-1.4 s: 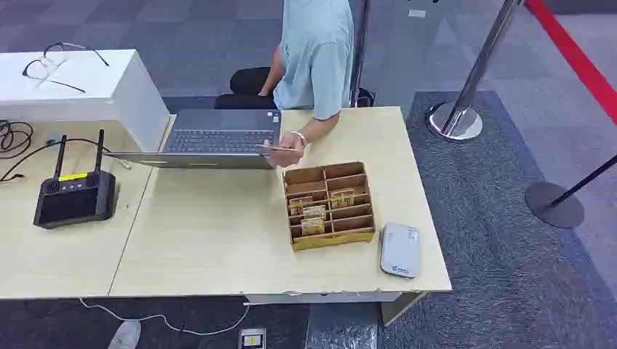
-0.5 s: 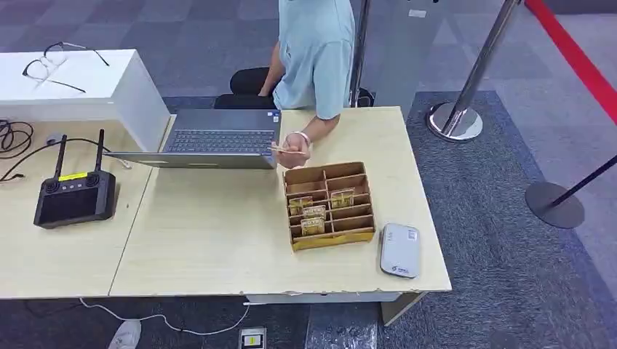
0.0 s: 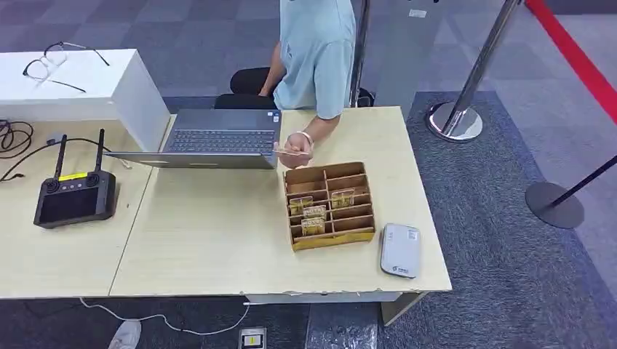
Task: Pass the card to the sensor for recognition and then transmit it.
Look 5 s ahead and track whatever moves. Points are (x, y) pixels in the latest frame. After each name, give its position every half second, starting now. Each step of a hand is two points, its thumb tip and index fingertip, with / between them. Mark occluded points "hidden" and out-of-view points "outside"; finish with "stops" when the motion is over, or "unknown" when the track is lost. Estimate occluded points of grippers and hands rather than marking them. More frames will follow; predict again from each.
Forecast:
yellow card: (291, 152) (294, 152) (297, 152) (305, 151) (313, 149) (348, 151) (343, 159) (338, 166) (334, 174) (350, 172) (360, 172)
right robot hand: outside outside outside (409, 204)/(452, 143) (360, 204)/(377, 138) (359, 180)/(356, 144) (350, 179)/(348, 152) (341, 178)/(340, 160) (332, 177)/(333, 168) (347, 177)/(346, 167) (368, 196)/(373, 174)
human hand on the right: (297, 150)/(276, 145) (298, 150)/(277, 145) (300, 149)/(279, 145) (307, 148)/(285, 145) (315, 147)/(292, 143) (344, 144)/(325, 148) (339, 150)/(320, 153) (335, 157)/(316, 157) (330, 163)/(311, 162) (277, 100)/(266, 99) (247, 67)/(242, 73)

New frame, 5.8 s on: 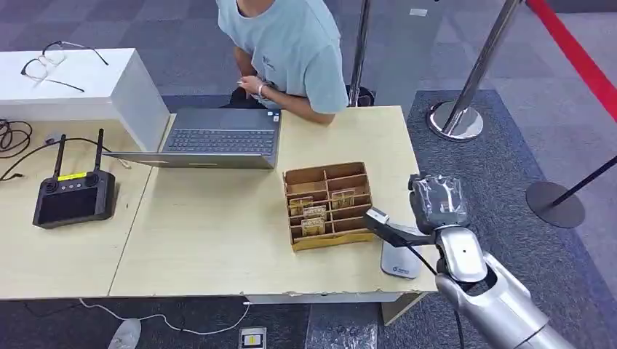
yellow card: hidden hidden hidden hidden hidden (403, 252) (401, 254) (400, 239) (394, 212) (381, 188) (349, 150)
right robot hand: (393, 225)/(410, 186) (402, 237)/(412, 207) (404, 259)/(413, 232) (402, 260)/(407, 239) (400, 261)/(401, 245) (397, 261)/(396, 251) (394, 261)/(392, 251) (395, 244)/(394, 234) (392, 217)/(393, 207) (380, 192)/(380, 182) (348, 155)/(348, 143)
human hand on the right: (243, 78)/(238, 84) (237, 87)/(229, 94) (239, 84)/(231, 92) (244, 89)/(237, 96) (249, 94)/(242, 101) (253, 98)/(247, 105) (255, 100)/(250, 107) (257, 101)/(252, 107) (255, 85)/(252, 93) (244, 49)/(238, 58) (309, 96)/(288, 97)

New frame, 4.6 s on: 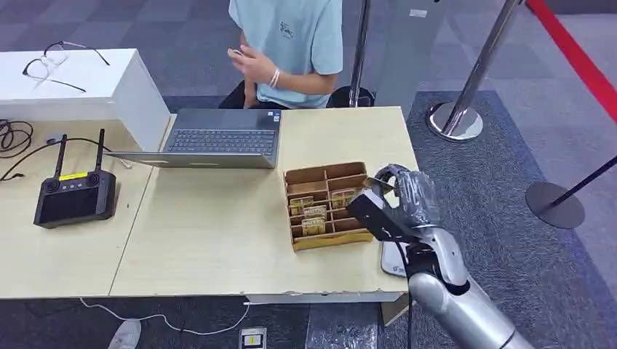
yellow card: (378, 185) (341, 141) (323, 137) (316, 144) (304, 133) hidden hidden hidden hidden hidden hidden
right robot hand: (377, 189)/(377, 179) (340, 147)/(341, 134) (322, 143)/(322, 130) (315, 150)/(313, 135) (307, 165)/(310, 124) (312, 172)/(321, 110) (369, 176)/(392, 103) (450, 189)/(489, 108) (476, 203)/(516, 121) (456, 212)/(486, 123) (396, 204)/(414, 132)
human hand on the right: (242, 46)/(228, 53) (326, 109)/(303, 108) (314, 121)/(297, 117) (315, 136)/(299, 133) (307, 127)/(287, 125) (267, 98)/(252, 106) (246, 86)/(239, 101) (258, 93)/(254, 108) (258, 96)/(254, 109) (275, 106)/(274, 119) (285, 110)/(284, 122)

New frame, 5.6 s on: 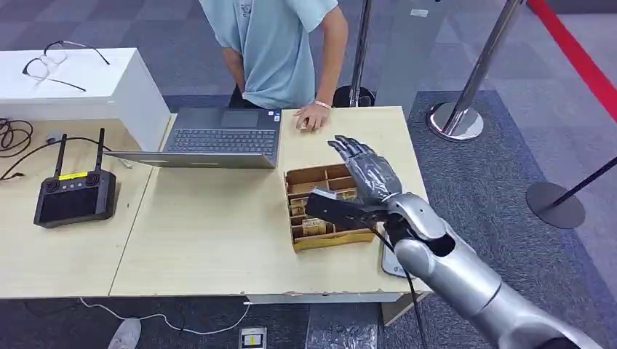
right robot hand: (323, 194)/(329, 143) (329, 197)/(332, 166) (333, 201)/(336, 176) (334, 206)/(333, 180) (334, 209)/(332, 182) (336, 209)/(337, 183) (338, 209)/(341, 182) (340, 208)/(343, 183) (342, 207)/(343, 188) (345, 205)/(344, 193) (338, 196)/(336, 186)

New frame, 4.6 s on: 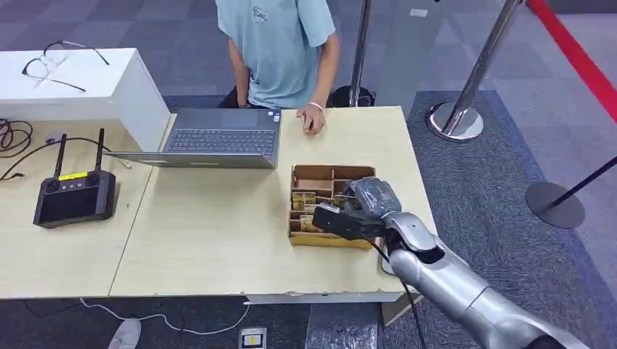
yellow card: hidden hidden (318, 121) (325, 134) (319, 148) hidden hidden hidden hidden hidden hidden
yellow card: (345, 201) (335, 190) (328, 179) (329, 173) (330, 162) (323, 152) (316, 143) (301, 112) (259, 81) (293, 98) (318, 157)
cardboard divider strip: (331, 201) (318, 192) (308, 184) (308, 177) (308, 167) (301, 156) (294, 145) (288, 106) (254, 78) (289, 92) (322, 157)
right robot hand: (345, 204)/(344, 194) (336, 194)/(335, 184) (329, 185)/(327, 175) (331, 179)/(330, 168) (332, 170)/(330, 157) (325, 160)/(323, 146) (317, 150)/(315, 136) (309, 162)/(311, 119) (334, 153)/(334, 92) (421, 145)/(437, 68) (516, 204)/(545, 130)
human hand on the right: (299, 114)/(306, 130) (310, 113)/(302, 124) (321, 114)/(302, 122) (326, 126)/(309, 134) (319, 144)/(301, 143) (313, 144)/(298, 145) (308, 144)/(294, 148) (300, 110)/(284, 111) (258, 75)/(248, 81) (294, 94)/(280, 98) (325, 157)/(309, 159)
human hand on the left: outside outside outside outside outside outside outside (240, 105)/(235, 110) (250, 73)/(241, 79) (245, 78)/(248, 85) (301, 154)/(303, 164)

